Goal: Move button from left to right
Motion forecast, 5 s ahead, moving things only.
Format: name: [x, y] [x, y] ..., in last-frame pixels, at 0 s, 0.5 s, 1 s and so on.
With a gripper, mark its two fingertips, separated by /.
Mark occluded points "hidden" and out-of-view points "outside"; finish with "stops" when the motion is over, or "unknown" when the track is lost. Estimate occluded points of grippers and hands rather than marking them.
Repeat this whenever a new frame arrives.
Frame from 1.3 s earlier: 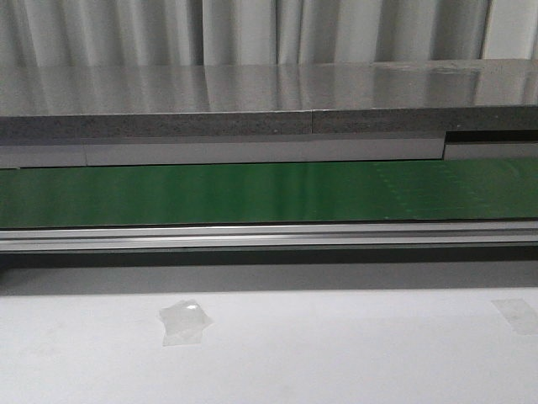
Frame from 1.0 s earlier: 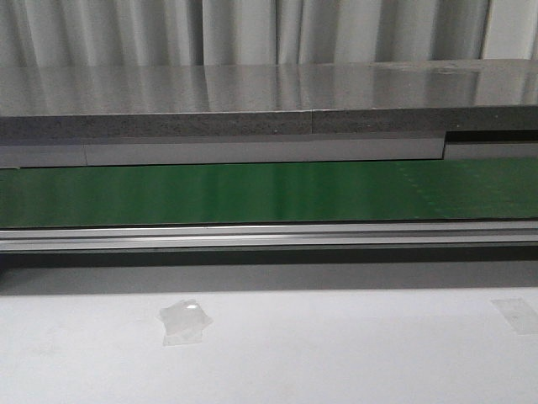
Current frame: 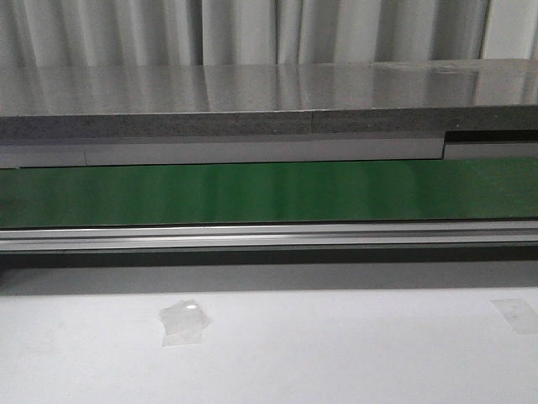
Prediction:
orange-capped black push button: hidden hidden [3, 183] [19, 190] [59, 191] [105, 191] [150, 189] [193, 188] [238, 187] [284, 186] [328, 186]

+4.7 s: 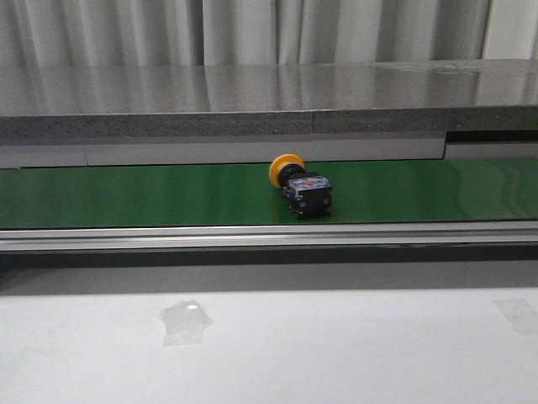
orange-capped black push button: [302, 186] [346, 185] [391, 185] [430, 185] [447, 186] [466, 138] [484, 72] hidden hidden hidden hidden
robot's right gripper: outside outside [461, 81]/[520, 90] [437, 158]/[489, 157] [448, 189]/[478, 188] [444, 129]/[473, 129] outside outside outside outside outside

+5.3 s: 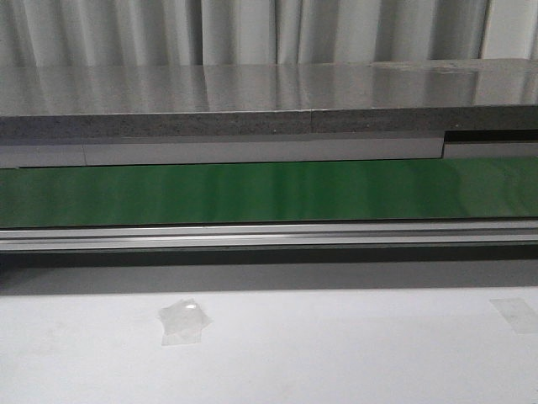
robot's right gripper: outside outside [536, 80]/outside outside outside outside stops

